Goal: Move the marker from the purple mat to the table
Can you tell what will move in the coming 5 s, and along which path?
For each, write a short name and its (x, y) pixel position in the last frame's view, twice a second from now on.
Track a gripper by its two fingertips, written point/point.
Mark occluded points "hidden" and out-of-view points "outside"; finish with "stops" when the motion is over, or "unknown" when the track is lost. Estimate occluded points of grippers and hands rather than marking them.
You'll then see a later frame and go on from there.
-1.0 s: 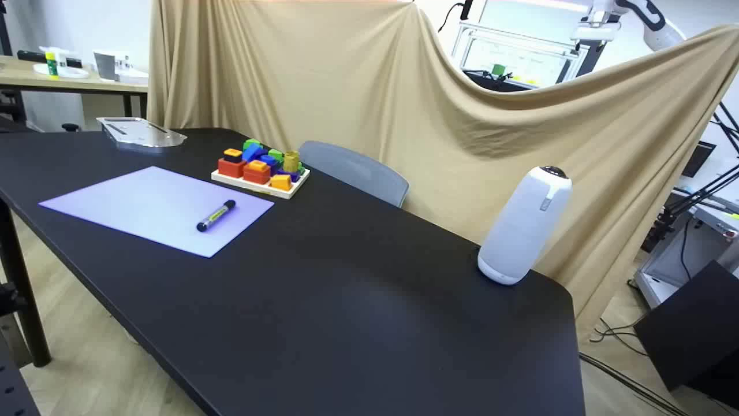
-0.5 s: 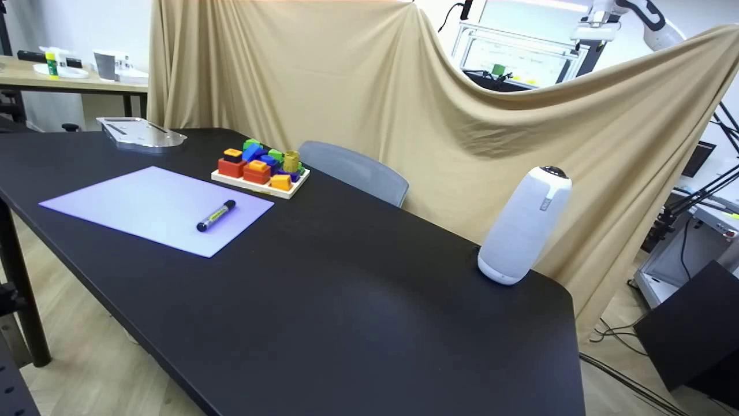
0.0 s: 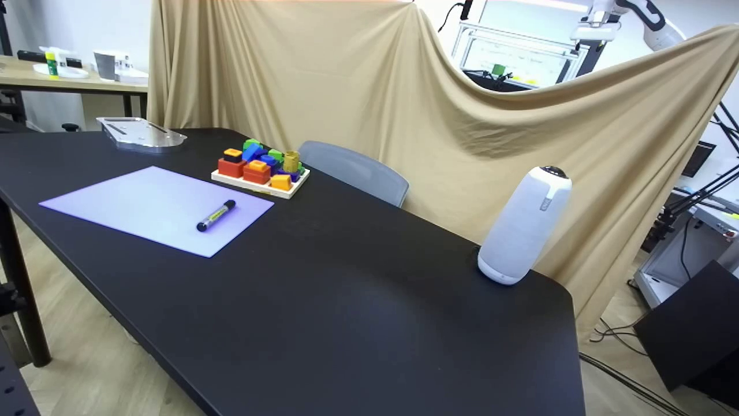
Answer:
black two-finger gripper: outside outside (178, 42)/(239, 61) (183, 66)/(242, 84) (178, 120)/(236, 135) (173, 162)/(229, 175) (181, 181)/(236, 189) (186, 186)/(240, 193) (192, 203)/(237, 209) (203, 210)/(229, 214) (219, 206)/(231, 209)

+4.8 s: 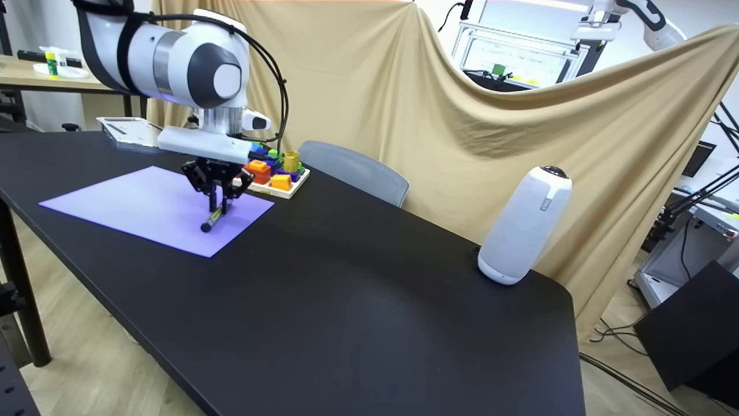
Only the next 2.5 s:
black and yellow marker: (216, 215) (232, 202) (272, 198) (294, 202) (296, 215) (296, 221)
black two-finger gripper: (212, 211)/(224, 214) (230, 199)/(240, 201) (271, 194)/(280, 197) (294, 199)/(302, 202) (293, 206)/(306, 212) (286, 198)/(310, 211)

